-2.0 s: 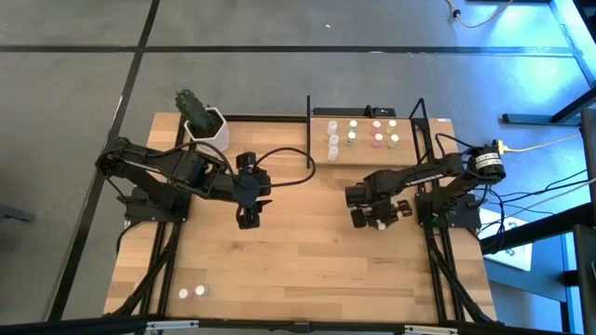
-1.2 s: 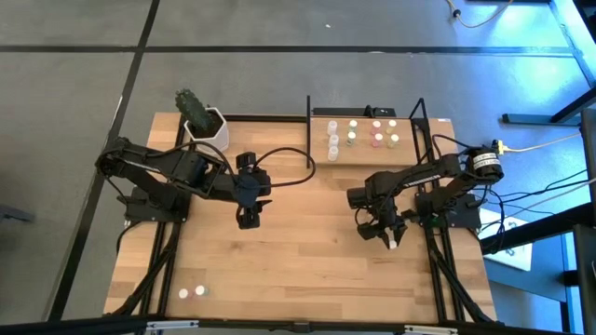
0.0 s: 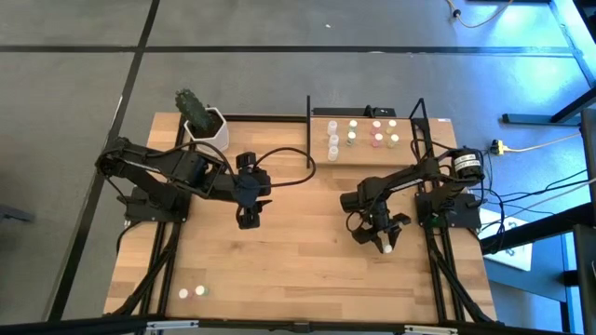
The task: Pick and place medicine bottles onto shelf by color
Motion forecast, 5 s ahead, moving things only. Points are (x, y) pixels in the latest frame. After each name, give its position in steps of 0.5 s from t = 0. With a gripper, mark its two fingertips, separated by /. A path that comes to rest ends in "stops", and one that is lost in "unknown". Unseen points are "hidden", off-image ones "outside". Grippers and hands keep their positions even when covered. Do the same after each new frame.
yellow medicine bottle with white cap: (386, 248) (386, 258) (385, 262) hidden hidden hidden hidden hidden hidden hidden (380, 264)
robot's right gripper: (382, 253)/(391, 249) (376, 248)/(390, 243) (369, 222)/(382, 216) (373, 254)/(378, 241) (393, 270)/(397, 255) (389, 270)/(394, 255) (388, 270)/(392, 256) (387, 269)/(390, 261) (384, 271)/(388, 265) (386, 278)/(390, 273) (378, 273)/(383, 269)

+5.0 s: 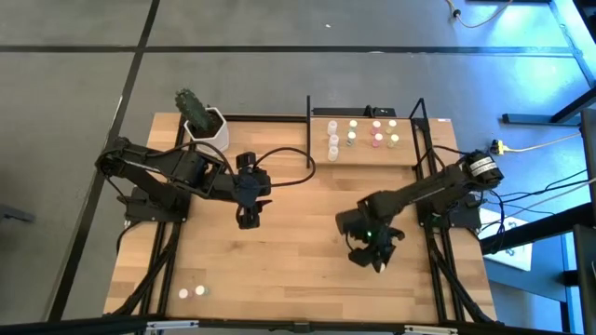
yellow medicine bottle with white cap: (380, 264) (388, 262) (394, 262) (398, 264) (398, 264) (401, 262) (400, 262) (399, 272) (400, 274) hidden hidden
robot's right gripper: (378, 273)/(383, 269) (386, 269)/(392, 265) (393, 270)/(398, 267) (396, 272)/(402, 269) (395, 271)/(401, 268) (399, 270)/(405, 267) (397, 269)/(405, 266) (394, 270)/(405, 266) (393, 265)/(402, 260) (377, 268)/(387, 265) (398, 289)/(409, 284)

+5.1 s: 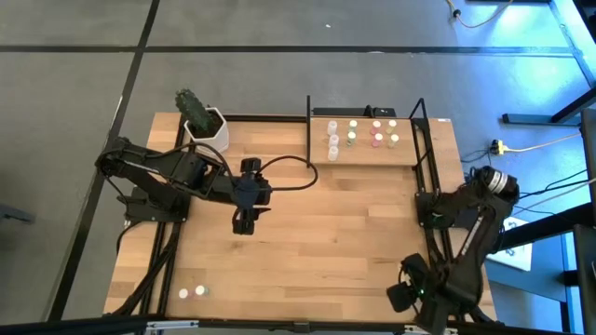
robot's right gripper: (401, 289)/(413, 284) (401, 293)/(412, 288) (402, 296)/(412, 290) (398, 294)/(407, 287) (398, 291)/(408, 284) (398, 289)/(408, 282) (391, 287)/(401, 281) (395, 287)/(406, 284) (396, 286)/(411, 282) (395, 281)/(410, 277) (393, 280)/(408, 276)

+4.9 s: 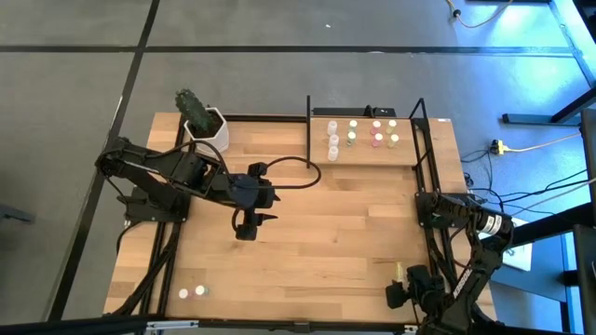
yellow medicine bottle with white cap: (399, 272) (399, 272) (399, 272) hidden hidden hidden hidden hidden (390, 235) stops
robot's right gripper: (393, 281)/(408, 277) (395, 280)/(405, 277) (396, 279)/(403, 277) (397, 281)/(404, 277) (405, 290)/(412, 287) (393, 292)/(400, 287) (390, 292)/(395, 286) (390, 265)/(396, 259) (388, 244)/(393, 239) stops

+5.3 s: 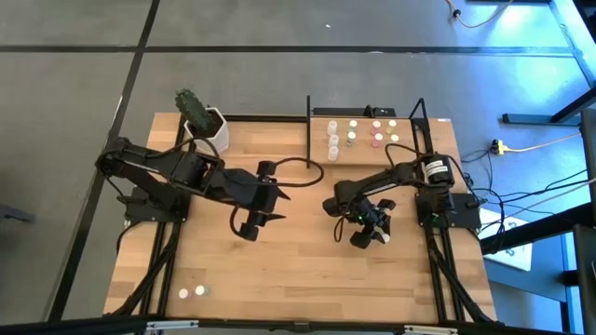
yellow medicine bottle with white cap: (384, 235) (383, 236) (383, 237) (382, 238) (380, 240) (377, 242) (376, 243) (374, 242) stops
robot's left gripper: (289, 201)/(284, 217) (304, 197)/(301, 212) stops
robot's right gripper: (384, 243)/(388, 237) (383, 244)/(387, 238) (383, 245)/(387, 239) (387, 243)/(392, 237) (382, 246)/(387, 241) (374, 250)/(379, 245) (375, 250)/(380, 245) (371, 249)/(377, 244) (369, 248)/(375, 244) (367, 249)/(376, 242) (367, 243)/(377, 236)

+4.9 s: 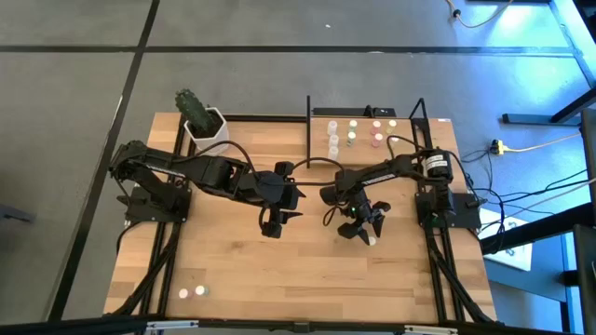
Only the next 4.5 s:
robot's right gripper: (368, 246)/(378, 239) (360, 225)/(369, 216) (367, 212)/(377, 202) (377, 240)/(381, 225) (372, 253)/(375, 239) (371, 253)/(373, 239) (371, 250)/(373, 236) stops

